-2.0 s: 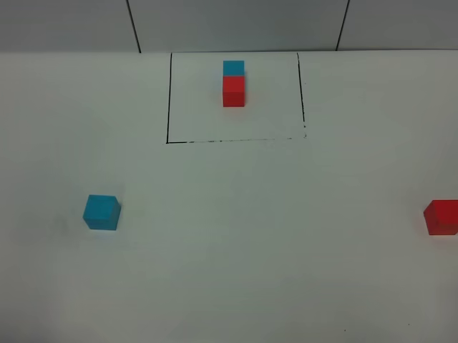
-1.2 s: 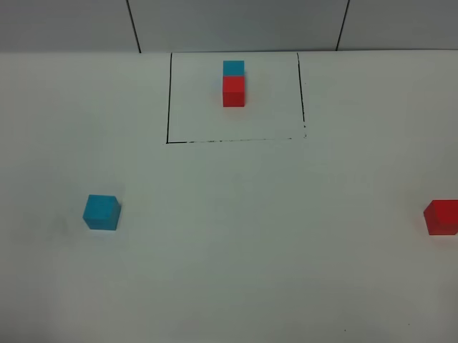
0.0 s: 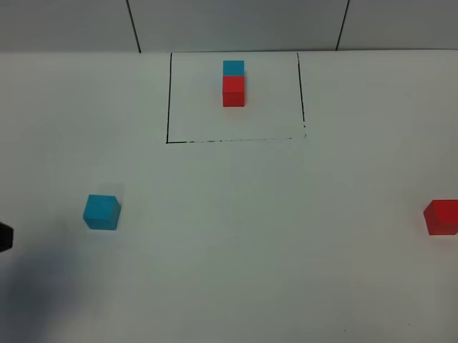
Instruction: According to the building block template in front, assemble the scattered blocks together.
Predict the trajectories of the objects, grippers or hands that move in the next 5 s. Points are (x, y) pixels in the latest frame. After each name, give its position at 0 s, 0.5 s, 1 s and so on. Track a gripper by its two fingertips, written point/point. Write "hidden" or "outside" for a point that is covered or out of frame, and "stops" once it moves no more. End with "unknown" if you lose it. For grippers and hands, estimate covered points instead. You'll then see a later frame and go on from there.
blue cube: (102, 212) (102, 212) (102, 212) (102, 212) (102, 212) (102, 212) (109, 206) (180, 176) (221, 168) (231, 168) (240, 162)
left gripper: outside (14, 214)/(67, 216) (42, 209)/(107, 212) (54, 210)/(117, 212) (65, 212)/(125, 214) (70, 220)/(123, 222) (91, 212)/(122, 216) (169, 177)/(193, 191) (214, 166)/(231, 187) (226, 167)/(235, 190) (235, 162)/(237, 186)

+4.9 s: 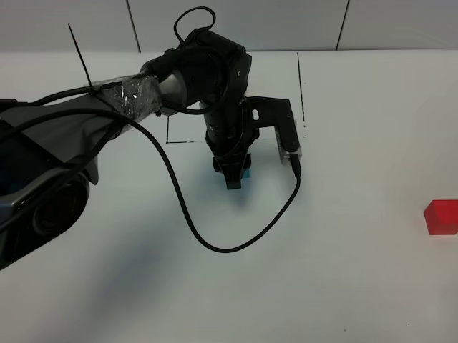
blue cube: (237, 162) (251, 162) (258, 166) (264, 169) stops
left gripper: (232, 163)/(234, 187) (247, 161)/(248, 185) (254, 164)/(254, 189) (260, 167)/(260, 192) (260, 165)/(260, 193) (265, 147)/(272, 179) (191, 129)/(201, 155) (113, 110)/(127, 130) (47, 94)/(64, 110) outside outside

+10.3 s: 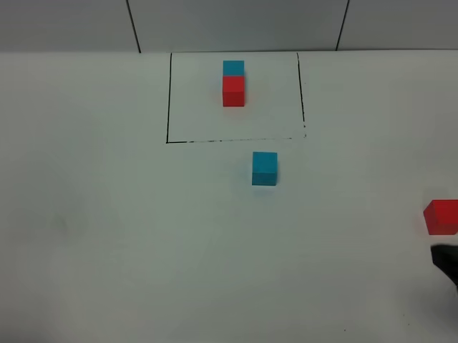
red cube: (443, 217) (443, 217) (443, 217) (443, 217) (443, 214) (417, 197) (356, 184) (300, 173) (292, 169) (290, 170) (287, 169)
right gripper: outside (398, 205)/(455, 195) (406, 216)/(456, 202) (414, 226)/(457, 210) (427, 227)/(456, 210) (411, 221)/(427, 193) (364, 209)/(368, 181) (323, 197)/(315, 171) (314, 195)/(307, 168) (311, 196)/(305, 170) (307, 196)/(301, 169)

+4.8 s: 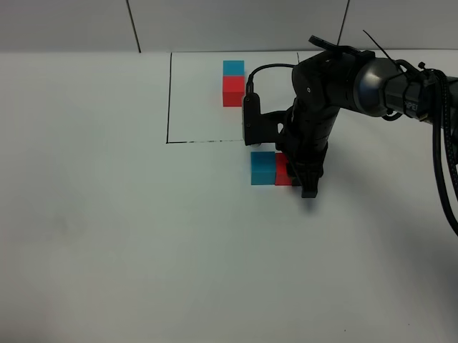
red cube: (288, 169) (285, 169) (285, 169) (285, 169) (285, 169) (285, 169) (285, 169) (285, 169) (284, 171) (276, 180) (262, 188)
right gripper: (308, 196)/(302, 169) (306, 196)/(300, 169) (299, 183)/(295, 152) (315, 182)/(316, 150) (328, 195)/(332, 162) (310, 181)/(307, 149) (285, 180)/(282, 147) (279, 196)/(279, 156) (282, 197)/(282, 168) (263, 191)/(285, 173) (244, 190)/(278, 179)

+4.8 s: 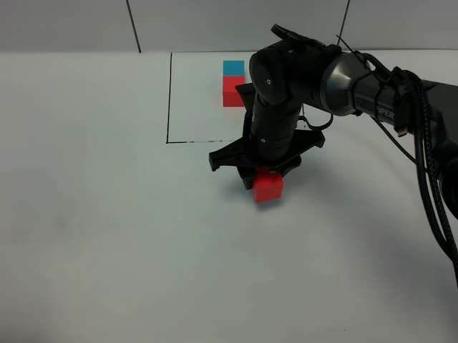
red cube: (267, 185) (252, 193) stops
right gripper: (248, 188)/(282, 175) (236, 193)/(269, 186) (236, 197)/(268, 190) (222, 185)/(274, 177) (231, 174)/(295, 165) (315, 165)/(365, 159) (400, 156)/(435, 153) outside outside outside outside

